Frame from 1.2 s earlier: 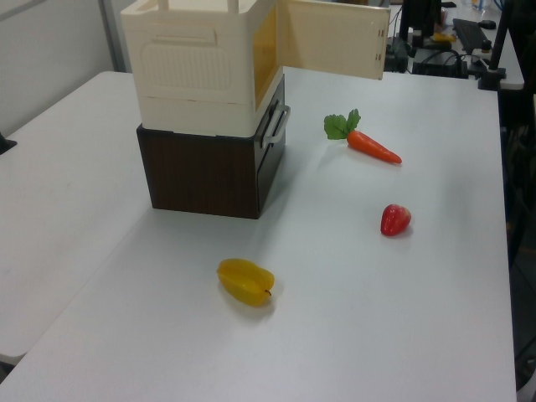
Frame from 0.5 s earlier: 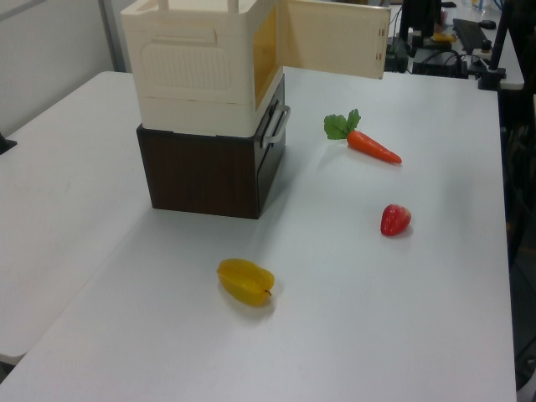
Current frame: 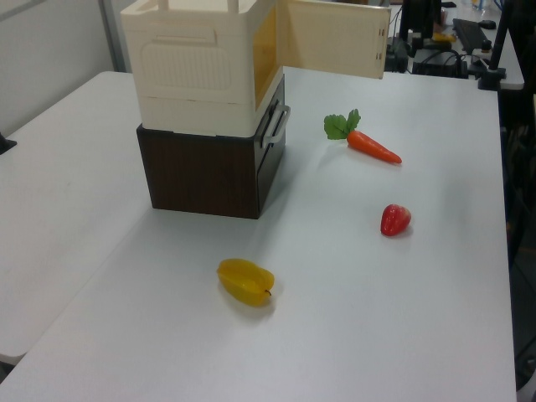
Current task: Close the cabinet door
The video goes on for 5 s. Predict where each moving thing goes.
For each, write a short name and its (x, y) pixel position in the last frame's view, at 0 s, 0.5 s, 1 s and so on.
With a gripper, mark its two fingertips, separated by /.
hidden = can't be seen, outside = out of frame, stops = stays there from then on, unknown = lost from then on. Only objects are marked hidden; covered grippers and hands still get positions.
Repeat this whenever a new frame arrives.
cream cabinet door: (332, 38) (332, 38) (332, 38) (332, 38) (331, 40) (324, 44) (312, 48) (278, 53) (269, 50) stops
gripper: (429, 38)/(419, 49) (420, 40)/(417, 51) (419, 44)/(423, 47) (401, 33)/(401, 34) (367, 42)/(367, 42) (349, 54)/(349, 54) (334, 57)/(334, 57) (295, 61)/(295, 61) (269, 60)/(269, 60) (269, 62)/(269, 62) (335, 63)/(335, 63)

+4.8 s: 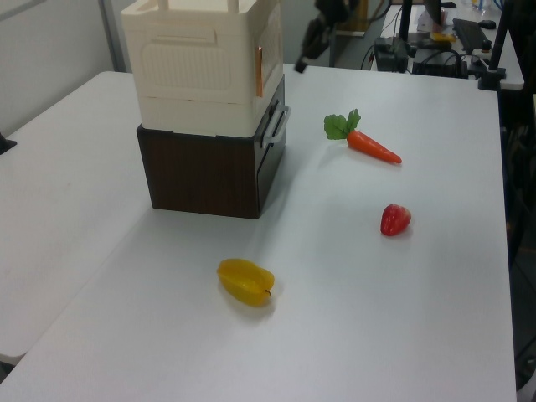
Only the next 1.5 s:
gripper: (297, 72)/(297, 72) (384, 56)/(384, 57) (404, 53)/(399, 63) (402, 55)/(397, 66)

